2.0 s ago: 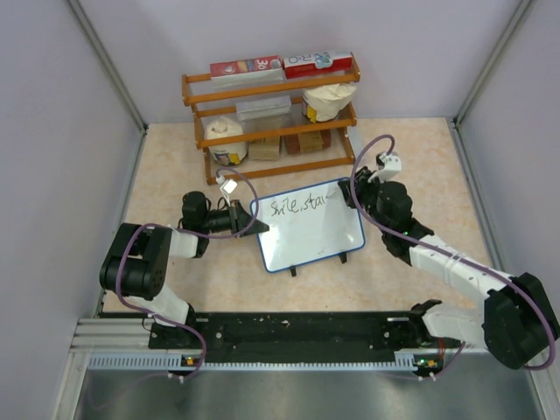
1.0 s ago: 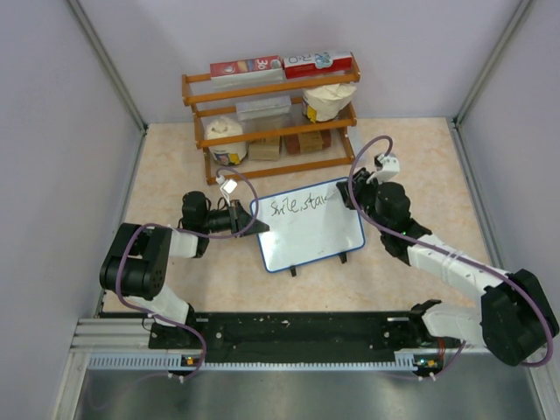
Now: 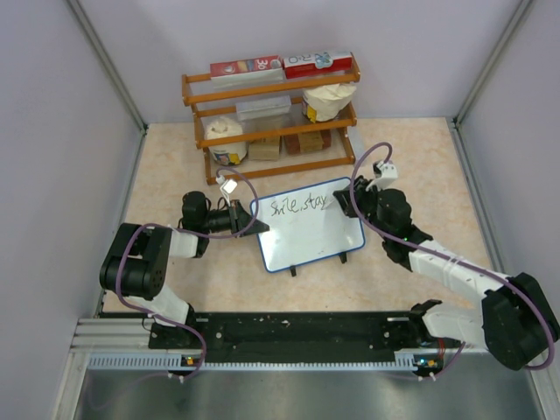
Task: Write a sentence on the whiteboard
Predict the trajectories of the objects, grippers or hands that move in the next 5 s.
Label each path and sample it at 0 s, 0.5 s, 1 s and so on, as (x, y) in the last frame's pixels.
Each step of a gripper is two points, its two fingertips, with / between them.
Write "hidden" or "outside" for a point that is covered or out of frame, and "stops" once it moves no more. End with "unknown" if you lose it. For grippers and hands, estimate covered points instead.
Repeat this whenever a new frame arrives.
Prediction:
white marker with black cap: (342, 192) (342, 194) (342, 198) (341, 205) (340, 209) (336, 211) (333, 213) (332, 214) (331, 214) (328, 210) (330, 216)
robot's left gripper: (268, 227)/(269, 227) (268, 227)/(269, 227) (268, 227)/(269, 227) (268, 227)/(269, 227) (257, 221)/(266, 223) (228, 212)/(250, 218) (284, 224)/(300, 239) (308, 224)/(320, 240) (318, 238)/(318, 238) (312, 238)/(312, 238) (311, 243)/(311, 243)
robot's right gripper: (337, 191)/(338, 191) (339, 191)/(340, 191) (337, 198)/(338, 198) (335, 205)/(336, 205) (335, 209)/(336, 208) (328, 212)/(329, 211) (324, 214)/(325, 213) (322, 217)/(322, 216) (320, 219)/(322, 217) (315, 231)/(323, 214) (313, 230)/(314, 223)

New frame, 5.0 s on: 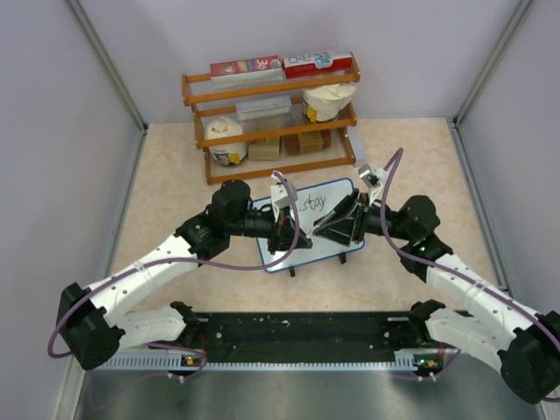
white marker with black cap: (331, 216) (331, 221) (330, 221) (329, 221) (328, 222) (329, 222) (328, 222) (322, 223) (316, 223) (308, 215) (303, 208)
robot's left gripper: (311, 243)/(311, 243) (312, 245)/(312, 245) (313, 247)/(313, 247) (311, 240)/(314, 254) (285, 218)/(301, 235) (238, 213)/(257, 215) (236, 224)/(251, 223) (243, 224)/(255, 226) (251, 228)/(262, 230) (270, 230)/(272, 231) (273, 230)/(273, 230)
robot's right gripper: (313, 230)/(314, 223) (311, 232)/(311, 229) (310, 235)/(310, 228) (309, 230)/(309, 230) (313, 226)/(313, 225) (315, 225)/(316, 224) (316, 224)/(317, 224) (317, 224)/(317, 223) (305, 224)/(306, 224) (300, 214)/(300, 214) (295, 207)/(296, 206)

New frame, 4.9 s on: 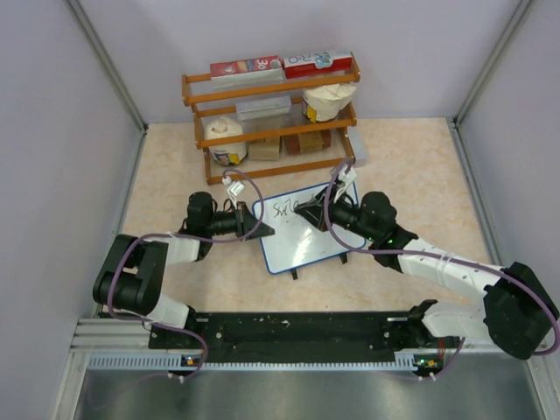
white marker with black cap: (304, 207) (302, 211) (302, 212) (302, 212) (303, 216) (303, 221) stops
robot's right gripper: (296, 208)/(296, 207) (293, 211)/(294, 210) (294, 211)/(295, 211) (293, 211)/(294, 211) (294, 217)/(295, 216) (294, 223)/(295, 222) (294, 222)/(295, 221) (295, 220)/(296, 219) (298, 215)/(299, 215) (298, 216)/(299, 216) (297, 221)/(298, 220)

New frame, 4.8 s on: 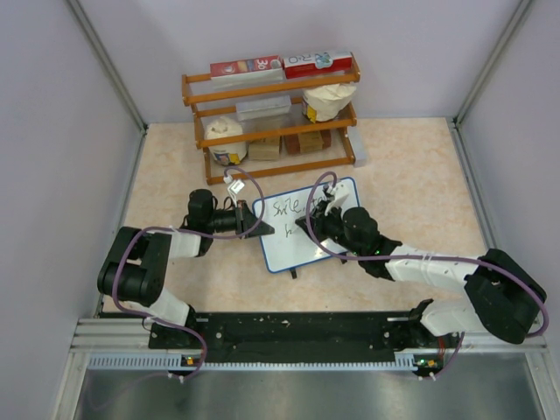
robot's right gripper: (298, 219)/(299, 219) (295, 223)/(296, 222) (299, 213)/(300, 212) (302, 213)/(303, 213) (302, 214)/(303, 214) (302, 217)/(303, 216) (302, 220)/(303, 220) (302, 219)/(303, 219) (303, 218)/(304, 217) (304, 216)/(306, 216) (307, 213)/(308, 212)

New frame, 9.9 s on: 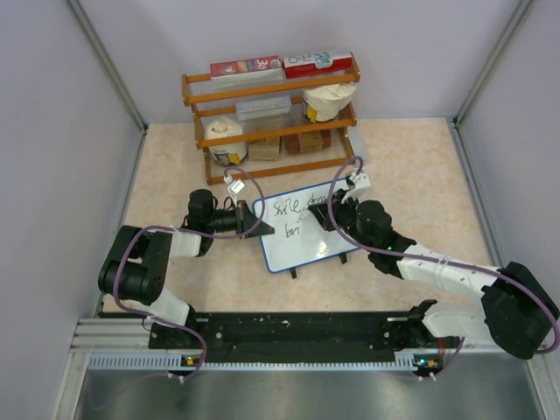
white marker with black cap: (318, 206) (319, 211) (319, 213) (317, 215) (317, 218) (319, 216) (319, 215) (319, 217) (320, 222) (319, 226) (320, 220)
robot's right gripper: (311, 205)/(312, 205) (315, 210)/(316, 210) (312, 211)/(313, 211) (310, 214)/(311, 214) (311, 219)/(312, 219) (313, 216)/(314, 216) (313, 213)/(315, 213) (313, 215)/(314, 215) (314, 222)/(315, 222) stops

